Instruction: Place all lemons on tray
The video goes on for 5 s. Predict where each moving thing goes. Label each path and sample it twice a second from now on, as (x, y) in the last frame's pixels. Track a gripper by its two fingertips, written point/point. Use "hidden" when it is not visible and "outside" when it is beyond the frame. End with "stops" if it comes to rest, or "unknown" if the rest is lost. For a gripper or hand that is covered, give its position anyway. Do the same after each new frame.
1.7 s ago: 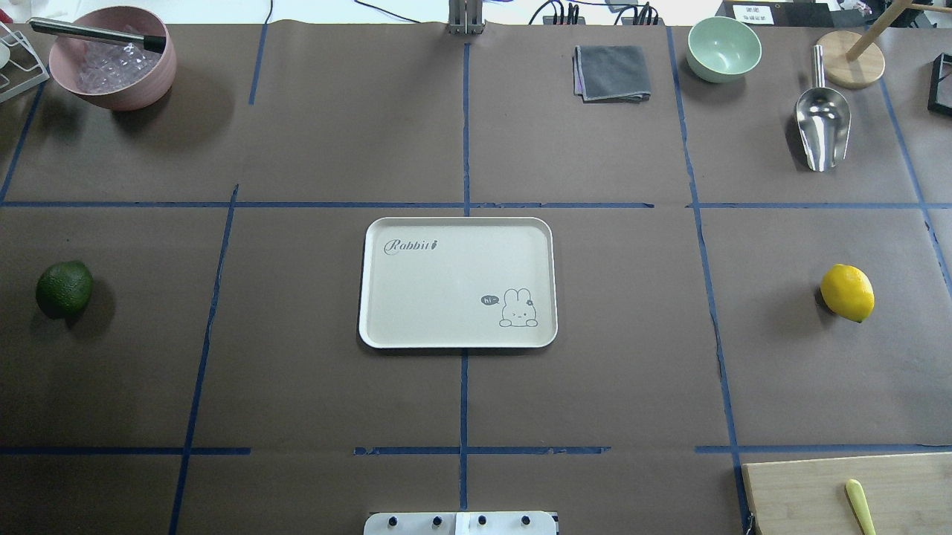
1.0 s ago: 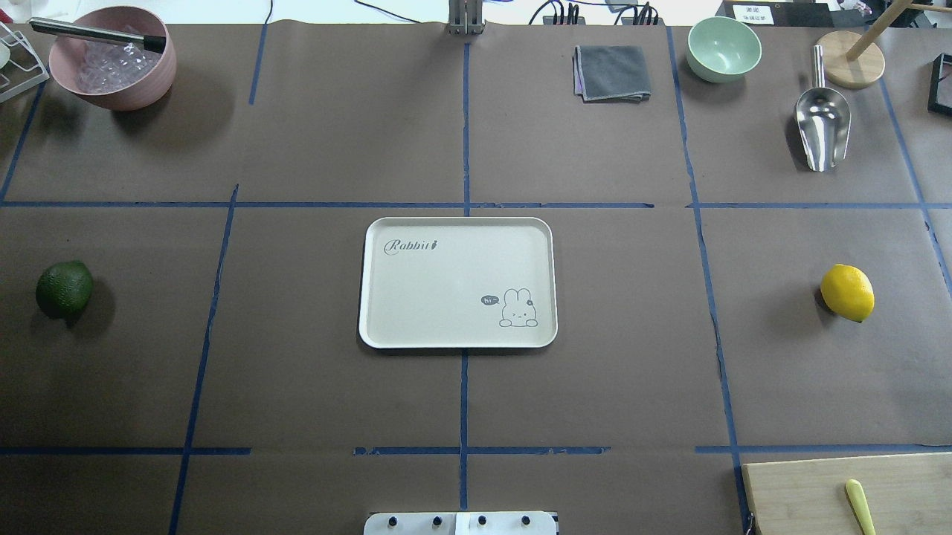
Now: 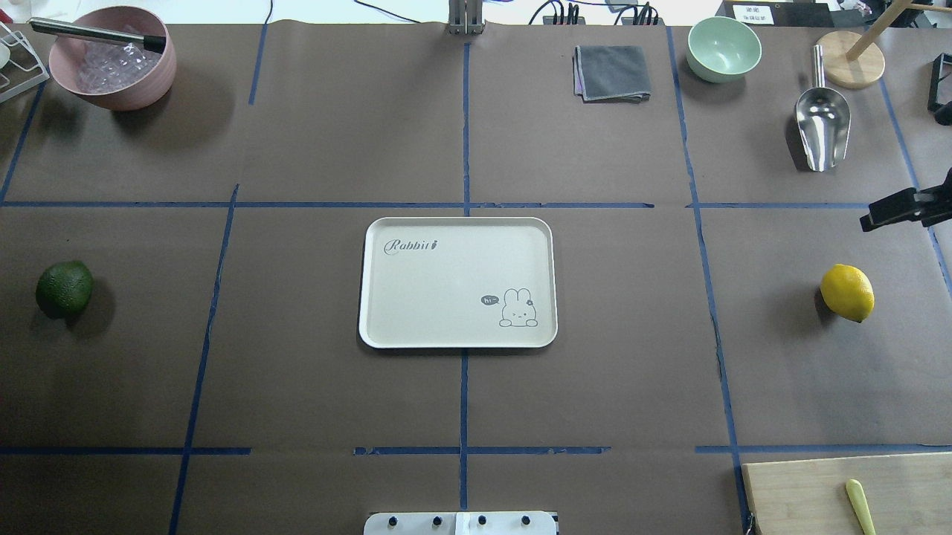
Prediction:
yellow lemon: (848, 293) (848, 293) (848, 293) (846, 289) (842, 271) (823, 234) (745, 223) (663, 244) (598, 269) (558, 285) (540, 284)
dark green lemon: (64, 290) (64, 290) (64, 290) (64, 290) (64, 290) (64, 290) (64, 290) (64, 290) (64, 290) (70, 291) (147, 285)
robot's left gripper: outside outside outside outside outside outside outside/(32, 254) (21, 283)/(77, 278) (33, 287)/(87, 284) (51, 285)/(92, 282) (89, 273)/(130, 268)
robot's right gripper: (866, 225)/(922, 220) (835, 272)/(889, 267) (826, 293)/(879, 287) (825, 292)/(869, 286) (828, 271)/(865, 267) (802, 228)/(842, 227) (720, 212)/(762, 212) (638, 234)/(680, 236) (574, 259)/(616, 260) (533, 276)/(575, 276) (501, 271)/(540, 270)

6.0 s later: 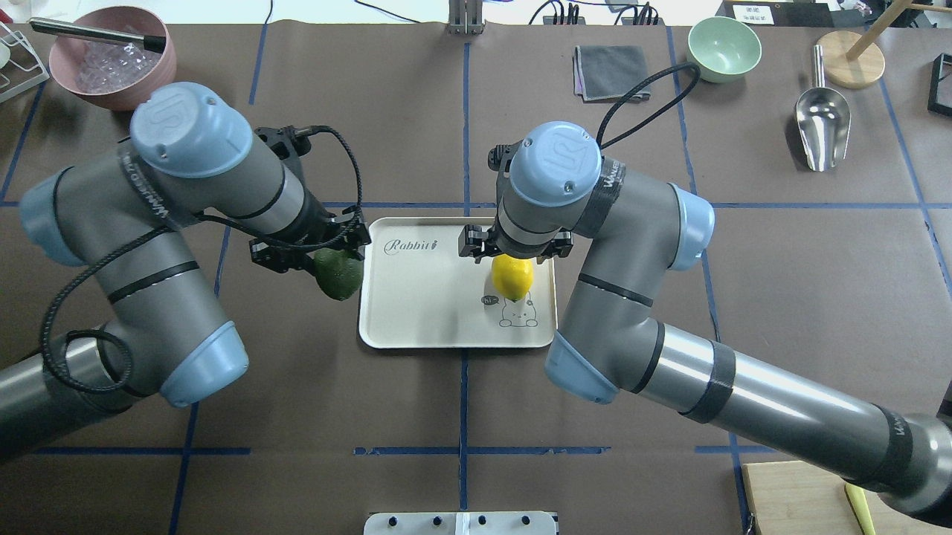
dark green lemon: (338, 270) (394, 280) (413, 284) stops
robot's left gripper: (319, 268)/(360, 255) (373, 283)/(413, 272) (400, 279)/(438, 269) (395, 278)/(437, 267) (326, 247)/(387, 234) (122, 218)/(196, 218) outside outside outside stops
robot's right gripper: (482, 256)/(538, 256) (547, 208)/(608, 214) (618, 202)/(679, 203) (644, 209)/(706, 208) (729, 201)/(790, 195) (942, 212)/outside outside outside stops

